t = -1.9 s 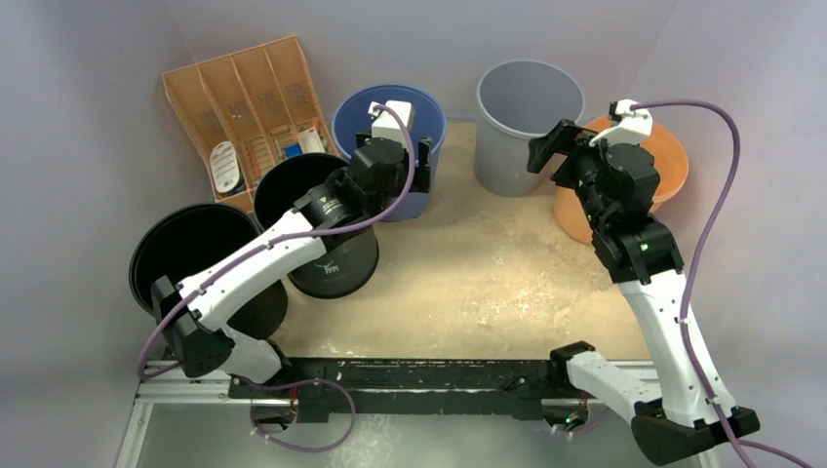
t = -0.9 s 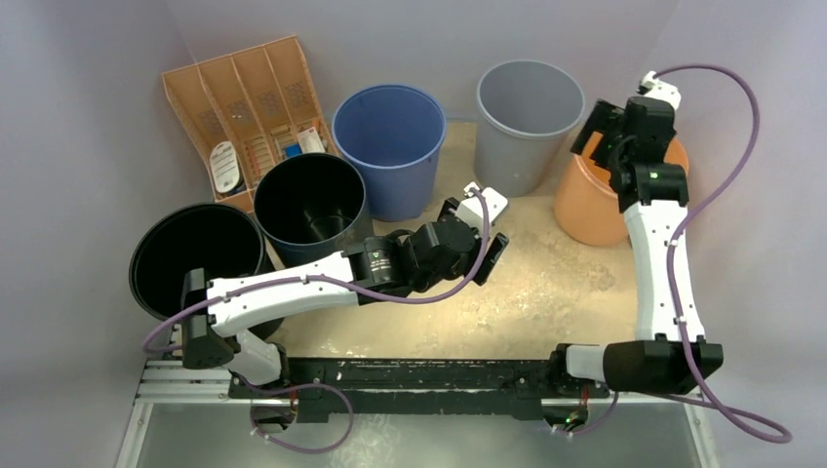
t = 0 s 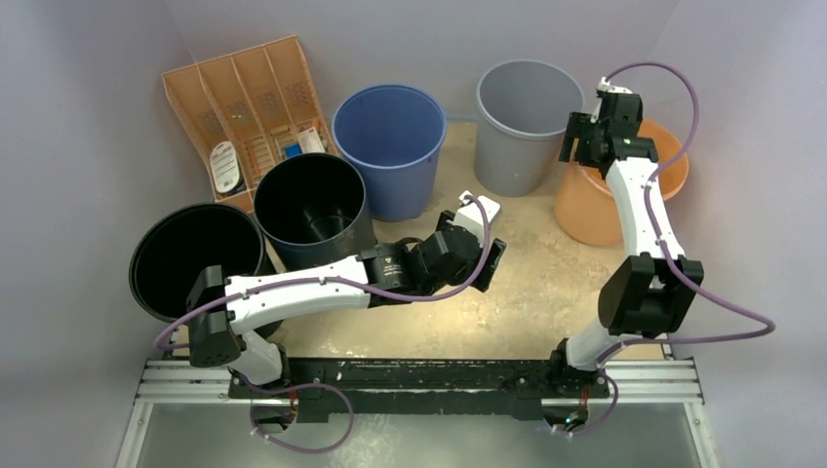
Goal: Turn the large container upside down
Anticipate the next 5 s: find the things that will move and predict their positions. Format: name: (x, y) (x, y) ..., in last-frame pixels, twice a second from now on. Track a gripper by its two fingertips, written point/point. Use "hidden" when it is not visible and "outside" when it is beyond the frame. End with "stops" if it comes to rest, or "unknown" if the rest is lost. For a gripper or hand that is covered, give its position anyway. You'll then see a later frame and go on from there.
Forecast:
orange bucket: (620, 180) (622, 185) (618, 169) (531, 215) (473, 235) (465, 239) (467, 243) (470, 246) (472, 248) (482, 247) (488, 244)
robot's left gripper: (464, 244)/(495, 263) (462, 247)/(493, 264) (432, 222)/(464, 224) (406, 204)/(438, 202) (382, 197)/(415, 194) (383, 202)/(417, 199) (400, 224)/(432, 223) (408, 228)/(438, 226) (401, 229)/(433, 227) (414, 238)/(444, 236) (426, 233)/(452, 227)
robot's right gripper: (566, 154)/(600, 159) (577, 157)/(577, 157) (589, 137)/(590, 138) (521, 198)/(522, 198) (485, 207)/(485, 208) (487, 220)/(487, 220) (493, 220)/(505, 228) (505, 203)/(530, 210) (511, 206)/(534, 211) (526, 207)/(530, 208) (531, 199)/(532, 199)

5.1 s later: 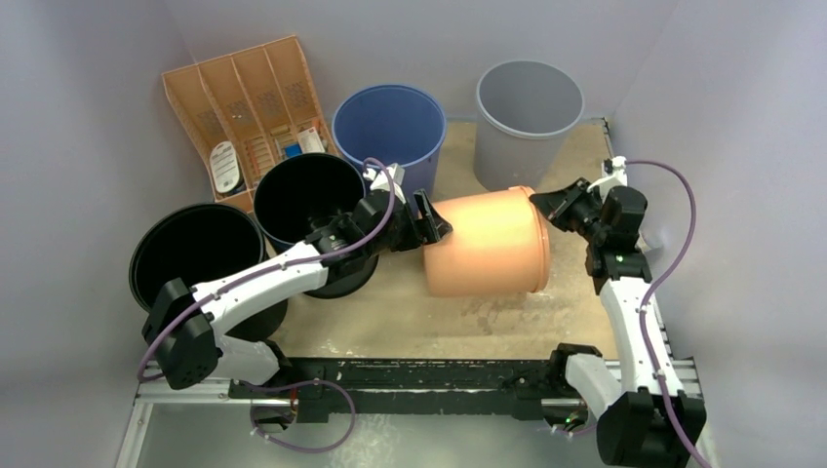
orange bucket: (488, 243) (482, 244) (450, 263) (442, 268) (442, 264) (442, 261) (446, 258) (467, 269) (494, 304) (483, 300) (483, 300)
robot's left gripper: (425, 234)/(452, 227) (420, 235)/(448, 229) (446, 187)/(468, 182) (468, 194)/(489, 190) (458, 181)/(483, 181) (411, 188)/(443, 189) (418, 205)/(449, 208) (447, 214)/(474, 216) (460, 229)/(487, 234) (429, 207)/(460, 217) (406, 212)/(438, 223)
robot's right gripper: (530, 200)/(531, 200) (527, 205)/(527, 205) (512, 223)/(523, 235) (509, 228)/(521, 241) (508, 227)/(520, 240) (508, 230)/(522, 241) (507, 233)/(521, 244) (507, 234)/(521, 245) (508, 234)/(524, 246) (561, 153)/(590, 165) (562, 109)/(587, 128)

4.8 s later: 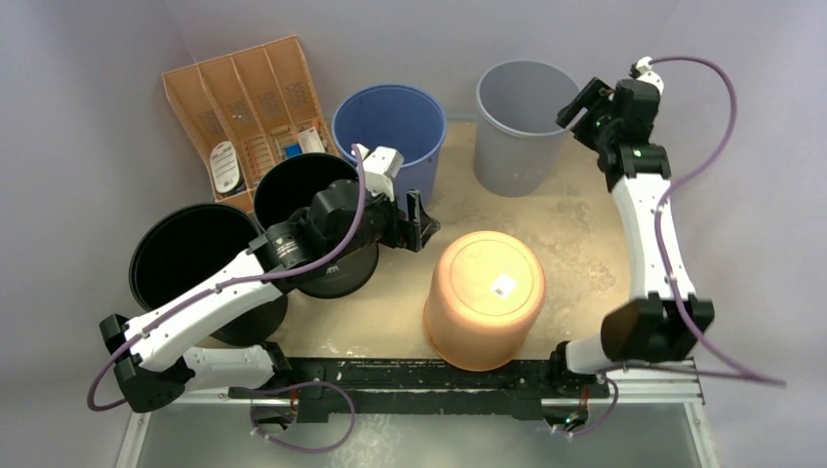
grey bucket: (526, 125) (526, 125) (535, 143) (539, 152) (534, 146) (532, 143) (538, 143) (539, 151) (536, 169) (536, 177) (542, 171)
robot's left gripper: (406, 212)/(438, 223) (403, 213)/(436, 223) (407, 217)/(440, 227) (419, 167)/(456, 173) (436, 163)/(472, 168) (435, 157)/(472, 166) (449, 144)/(481, 151) (475, 138)/(483, 140) (470, 138)/(474, 138) (487, 158)/(491, 159) (486, 151)/(490, 152)
robot's right gripper: (563, 112)/(589, 130) (560, 111)/(579, 125) (576, 128)/(577, 129) (599, 157)/(600, 158) (592, 151)/(594, 151) (589, 140)/(591, 141) (595, 139)/(596, 139) (599, 145)/(601, 145) (584, 123)/(611, 130) (584, 107)/(617, 121) (550, 125)/(558, 152)

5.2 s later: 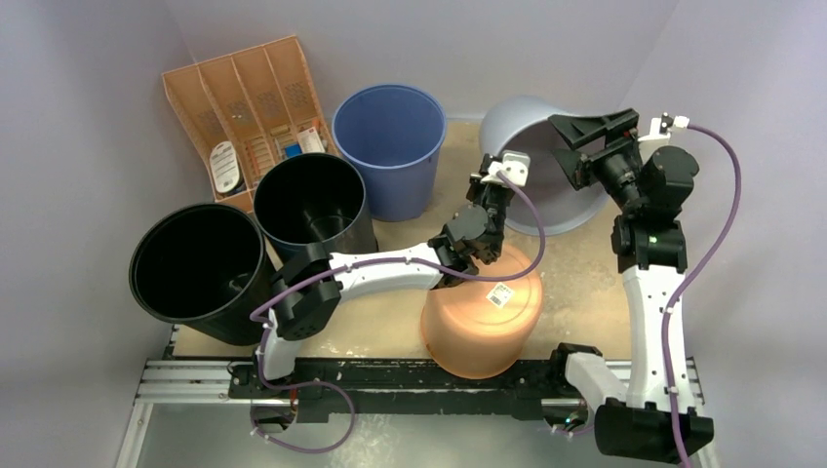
grey bucket: (545, 165) (539, 167) (533, 152) (527, 137) (521, 121) (510, 116) (495, 130) (504, 127) (515, 128) (521, 134) (513, 120)
robot's left gripper: (491, 152)/(495, 153) (496, 159)/(500, 160) (503, 152)/(507, 153) (513, 157)/(516, 158) (511, 157)/(515, 160) (494, 130)/(530, 139) (412, 137)/(448, 139) (374, 163)/(410, 161) (371, 177)/(407, 175) (375, 179)/(412, 176) (373, 185)/(410, 181)
robot's right gripper: (553, 117)/(556, 147) (552, 107)/(547, 134) (551, 111)/(547, 123) (547, 109)/(542, 127) (542, 119)/(541, 120) (533, 111)/(533, 112) (518, 140)/(518, 140) (527, 154)/(527, 155) (533, 173)/(530, 180) (529, 189)/(523, 203) (535, 172)/(537, 189)

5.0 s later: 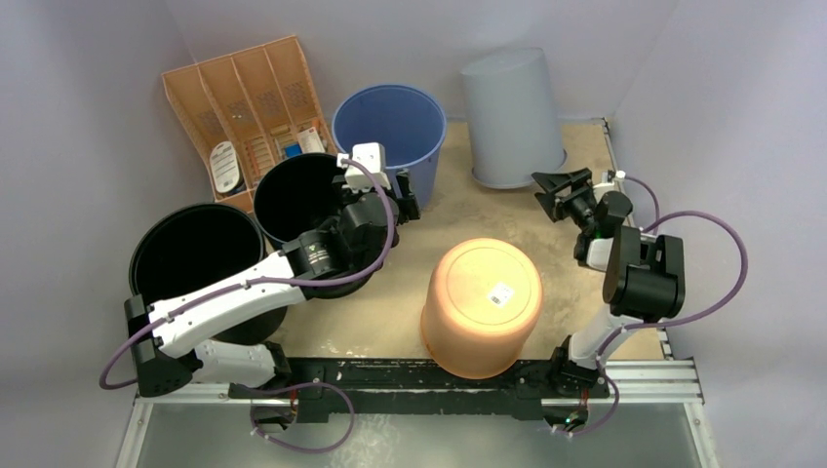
orange bucket: (481, 308) (481, 308) (481, 308) (489, 306) (500, 303) (539, 281) (581, 261) (590, 257) (591, 257) (603, 257) (620, 258)
grey bucket: (513, 119) (529, 137) (542, 140) (538, 140) stops
robot's left gripper: (372, 185)/(409, 182) (378, 186)/(415, 186) (394, 207)/(430, 213) (404, 260)/(435, 272) (444, 297)/(470, 311) (489, 266)/(515, 274) (545, 231)/(572, 240) (441, 185)/(475, 194) (360, 142)/(398, 140) (362, 152)/(399, 150) (372, 156)/(409, 158)
robot's right gripper: (534, 173)/(537, 191) (534, 185)/(542, 207) (545, 181)/(560, 205) (559, 177)/(585, 195) (576, 160)/(608, 174) (575, 152)/(607, 164) (602, 155)/(637, 170) (579, 158)/(621, 159) (461, 217)/(497, 212) (479, 235)/(520, 240) (537, 223)/(577, 240)

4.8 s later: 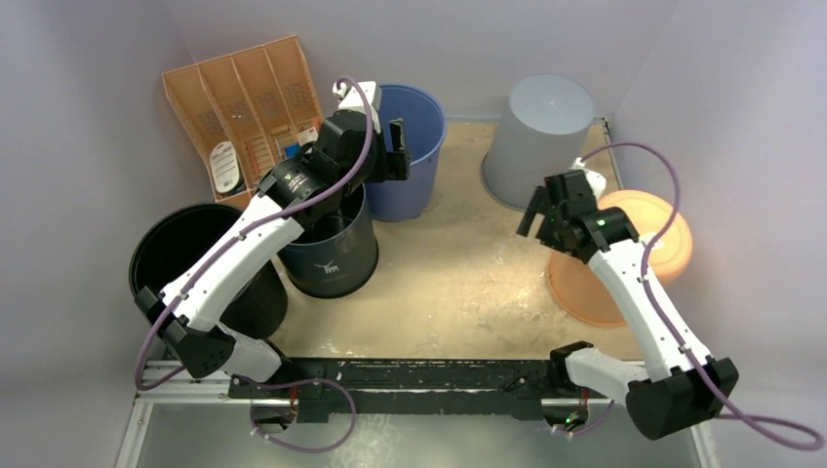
blue bucket: (389, 149) (389, 149) (389, 149) (390, 150) (404, 161) (462, 178) (480, 198) (462, 203) stops
robot's left gripper: (371, 156)/(408, 157) (389, 140)/(426, 146) (415, 140)/(451, 156) (431, 149)/(439, 153) (453, 153)/(456, 154) (474, 142)/(477, 143) (469, 147)/(471, 146) (443, 153)/(447, 148) (424, 158)/(439, 151) (417, 154)/(436, 151) (407, 148)/(431, 149)
robot's right gripper: (526, 230)/(566, 246) (506, 199)/(544, 208) (511, 194)/(550, 203) (515, 201)/(554, 211) (527, 196)/(568, 208) (556, 163)/(601, 179) (537, 186)/(573, 197) (521, 210)/(553, 220) (514, 219)/(540, 234) (508, 217)/(531, 232) (505, 213)/(526, 228)

